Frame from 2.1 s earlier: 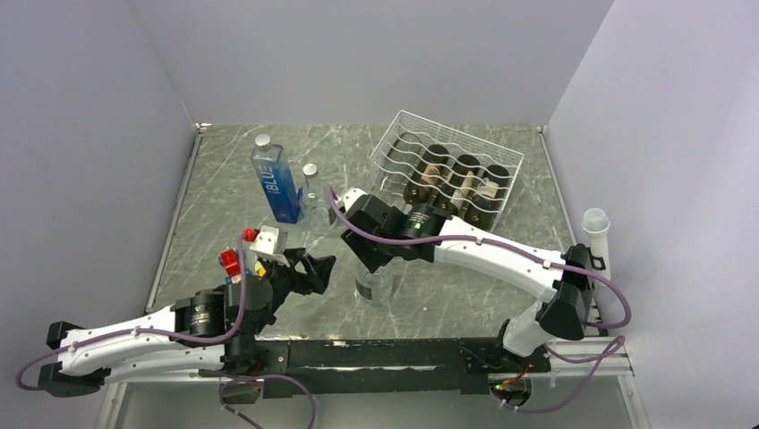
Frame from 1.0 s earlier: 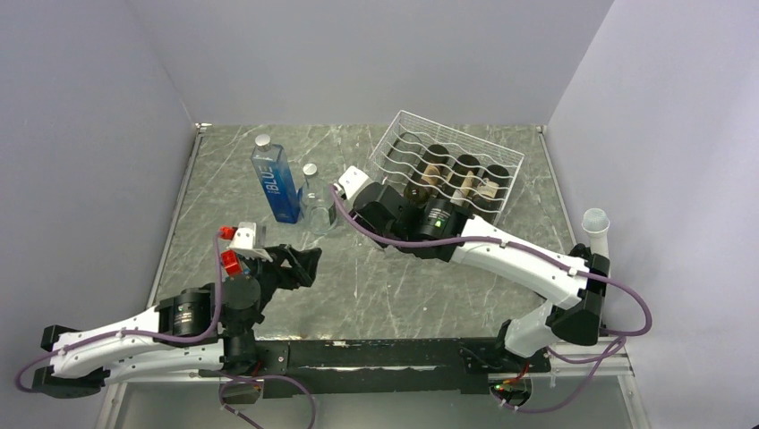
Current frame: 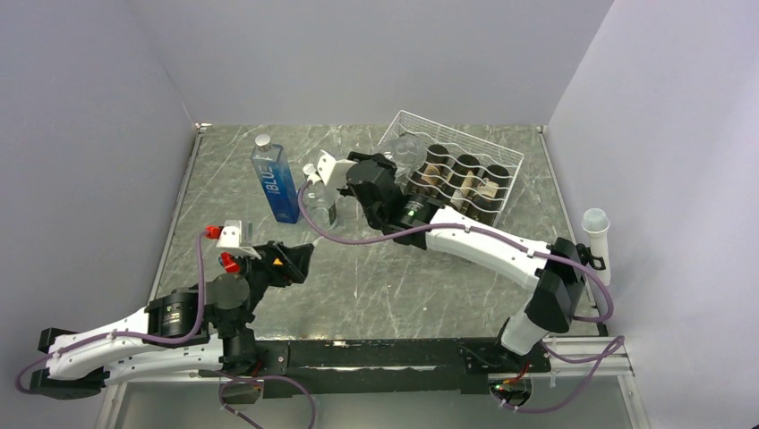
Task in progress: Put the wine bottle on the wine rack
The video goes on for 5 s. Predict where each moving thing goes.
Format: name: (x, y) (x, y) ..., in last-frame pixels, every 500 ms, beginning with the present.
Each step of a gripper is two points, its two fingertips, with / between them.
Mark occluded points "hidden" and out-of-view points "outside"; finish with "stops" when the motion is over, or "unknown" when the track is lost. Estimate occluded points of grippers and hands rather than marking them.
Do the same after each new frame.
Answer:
clear glass bottle with white label: (394, 160) (405, 147) (401, 138) stops
robot's right gripper: (373, 165)/(378, 154) (389, 150)/(394, 139) (383, 141)/(387, 130) (377, 140)/(379, 130) (377, 150)/(379, 141) (376, 168)/(381, 150) (381, 180)/(392, 154) (389, 180)/(406, 151) (377, 175)/(405, 148) (344, 223)/(363, 195) (312, 204)/(334, 183)

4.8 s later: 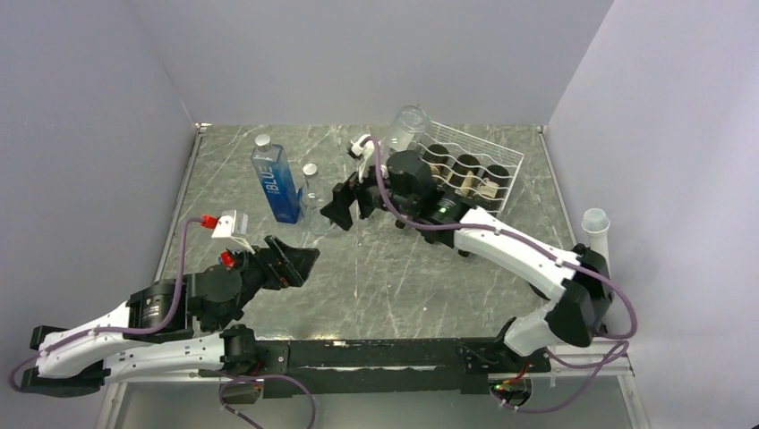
clear glass bottle with dark label: (317, 204) (317, 204) (317, 204) (327, 210) (373, 250) (389, 267) (396, 276) (395, 277) (395, 275) hidden hidden
robot's left gripper: (287, 250)/(318, 250) (276, 250)/(304, 247) (275, 246)/(304, 242) (284, 245)/(314, 243) (304, 248)/(336, 250) (309, 252)/(340, 256) (308, 251)/(339, 255) (306, 252)/(337, 255) stops
robot's right gripper: (321, 210)/(343, 186) (307, 195)/(327, 180) (306, 186)/(316, 177) (323, 198)/(332, 191) (366, 228)/(376, 220) (386, 257)/(395, 249) (382, 265)/(402, 246) (388, 268)/(400, 255) (388, 266)/(396, 256) (403, 241)/(411, 230) (412, 204)/(421, 192)

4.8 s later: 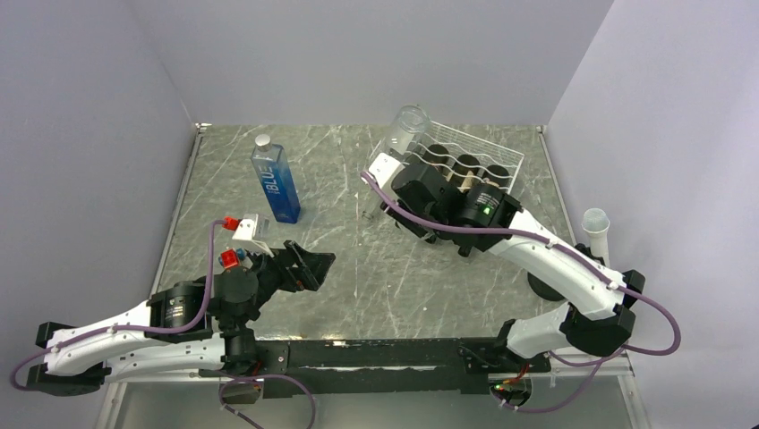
clear glass bottle with dark label: hidden hidden hidden (445, 128) (437, 146) (432, 148) (432, 150) stops
robot's right gripper: (410, 215)/(419, 203) (427, 173)/(436, 163) (439, 130)/(449, 120) (429, 129)/(437, 119) (416, 153)/(420, 143) (410, 160)/(414, 150) (416, 170)/(420, 161) (416, 173)/(422, 164) (410, 190)/(419, 176) (408, 227)/(420, 200) (405, 208)/(423, 180)

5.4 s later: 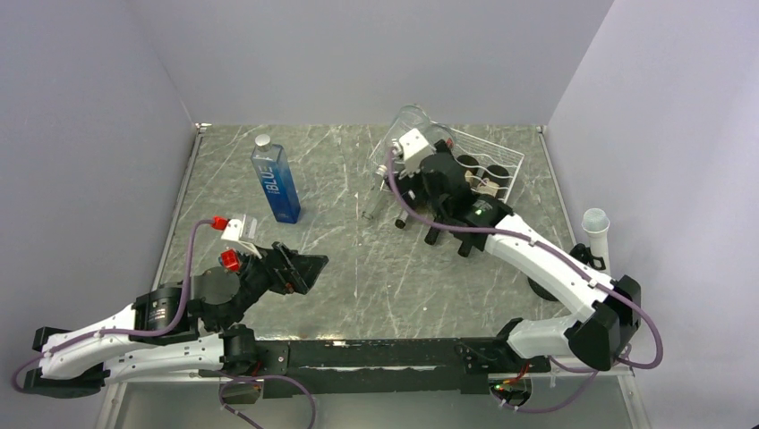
blue square bottle: (276, 181) (276, 181) (276, 181) (276, 181) (276, 181) (276, 181) (276, 181) (276, 181) (276, 181) (278, 182) (301, 197)
robot's left gripper: (298, 252)/(327, 257) (301, 252)/(331, 257) (299, 252)/(328, 257) (297, 254)/(326, 258) (296, 255)/(325, 259) (295, 252)/(325, 256) (297, 208)/(338, 205) (247, 179)/(285, 166) (240, 166)/(278, 162) (260, 166)/(287, 166) (279, 177)/(302, 179)
robot's right gripper: (405, 187)/(437, 165) (411, 189)/(441, 194) (401, 195)/(420, 202) (401, 199)/(409, 203) (408, 189)/(416, 193) (403, 181)/(431, 189) (425, 159)/(458, 166) (431, 193)/(462, 196) (428, 207)/(457, 208) (426, 211)/(454, 211) (421, 217)/(448, 212)

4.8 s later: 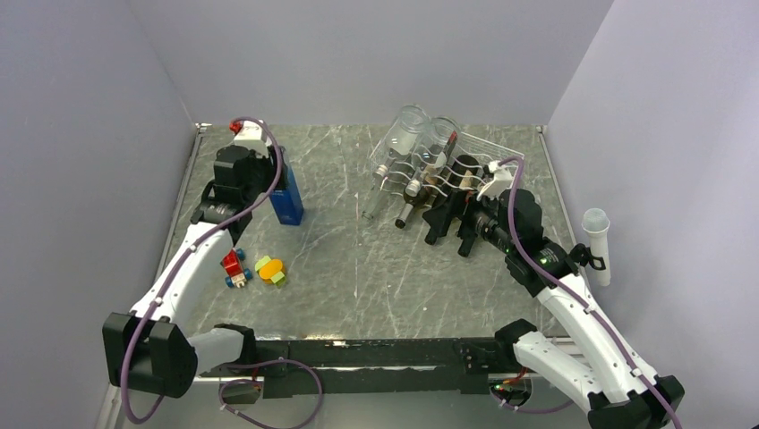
blue square bottle: (280, 185) (344, 224) (363, 241) (372, 246) (360, 230) (348, 223) (346, 228) (354, 238) (366, 249) (372, 260) (375, 262)
robot's left gripper: (263, 168)/(286, 168) (318, 197)/(336, 205) (357, 226)/(375, 237) (356, 215)/(378, 225) (341, 213)/(362, 224) (321, 210)/(345, 223) (256, 197)/(281, 216) (307, 215)/(339, 236) (328, 251)/(349, 279) (340, 265)/(356, 289) (345, 270)/(358, 290)
robot's right gripper: (425, 214)/(453, 211) (406, 243)/(427, 224) (390, 271)/(410, 241) (367, 273)/(390, 244) (352, 267)/(376, 239) (349, 253)/(366, 232) (372, 225)/(387, 205) (370, 228)/(375, 215) (386, 238)/(391, 222) (390, 252)/(390, 235) (392, 254)/(392, 237)

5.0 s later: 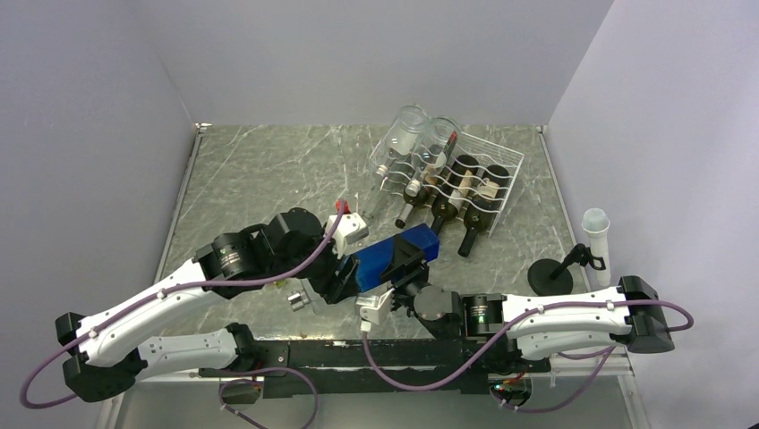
blue square bottle: (375, 262) (368, 253) (343, 229) (338, 218) (355, 216) (389, 214) (433, 199) (463, 184) stops
robot's left gripper: (345, 270)/(359, 290) (341, 257)/(357, 277) (313, 243)/(334, 258) (306, 234)/(330, 245) (324, 235)/(347, 246) (362, 233)/(383, 244) (409, 219)/(429, 229) (446, 196)/(468, 202) (438, 198)/(459, 203) (439, 190)/(460, 194) (438, 184)/(466, 190)
robot's right gripper: (392, 255)/(392, 237) (389, 246)/(396, 221) (387, 247)/(397, 221) (384, 252)/(409, 204) (379, 272)/(403, 227) (420, 267)/(439, 226) (434, 271)/(450, 235) (432, 273)/(449, 241) (434, 278)/(449, 247) (429, 281)/(445, 251) (428, 283)/(444, 253)

